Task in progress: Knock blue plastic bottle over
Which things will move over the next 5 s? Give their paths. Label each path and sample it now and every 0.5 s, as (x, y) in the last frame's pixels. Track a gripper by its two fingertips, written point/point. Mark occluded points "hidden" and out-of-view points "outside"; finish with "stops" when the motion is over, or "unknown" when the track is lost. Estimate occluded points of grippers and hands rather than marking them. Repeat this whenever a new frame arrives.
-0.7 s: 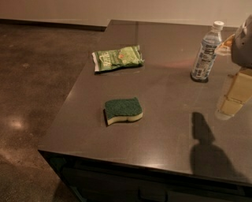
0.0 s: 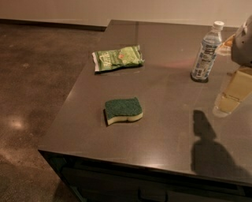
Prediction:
clear plastic bottle with blue label: (207, 54) (207, 54) (207, 54) (207, 54) (207, 54) (207, 54) (207, 54) (207, 54) (204, 50) (199, 48) (195, 49)
robot gripper with tan fingers: (219, 114)/(217, 51) (210, 100)/(224, 46) (205, 87)/(225, 44) (203, 75)/(223, 43) (200, 62)/(222, 41) (197, 60)/(215, 38) (194, 60)/(211, 38) (193, 58)/(205, 44) (193, 52)/(200, 44) (190, 49)/(196, 42) (185, 52)/(191, 44)

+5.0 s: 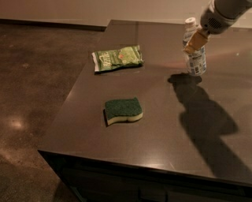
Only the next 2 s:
clear plastic bottle with blue label: (195, 49) (190, 54) (187, 58) (182, 65) (173, 82)
robot gripper with tan fingers: (185, 52)/(191, 44) (181, 57)/(186, 48) (177, 62)/(182, 52) (174, 68)/(177, 58) (171, 80)/(173, 69)

